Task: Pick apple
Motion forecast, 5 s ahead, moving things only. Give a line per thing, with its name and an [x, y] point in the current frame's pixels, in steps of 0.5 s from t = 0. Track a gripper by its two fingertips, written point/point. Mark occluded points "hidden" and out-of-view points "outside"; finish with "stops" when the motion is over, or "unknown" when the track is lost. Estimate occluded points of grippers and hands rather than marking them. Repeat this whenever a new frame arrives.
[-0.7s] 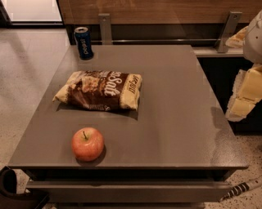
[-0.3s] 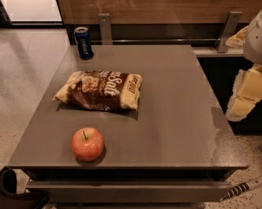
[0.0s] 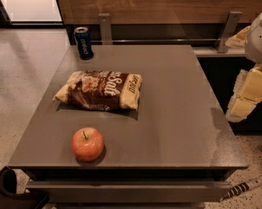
red apple: [88, 144] [88, 144] [88, 144] [88, 144] [88, 144] [88, 144] [88, 144] [86, 145] [83, 146] [80, 147] [79, 147]
robot gripper: [226, 44]/[229, 119] [205, 61]/[210, 139] [175, 72]/[179, 149] [152, 77]/[154, 152] [144, 83]/[145, 157] [130, 95]/[129, 165] [111, 106]/[110, 174] [92, 117]/[92, 176] [75, 130]/[74, 166] [71, 132]/[71, 166] [70, 133]/[70, 167]

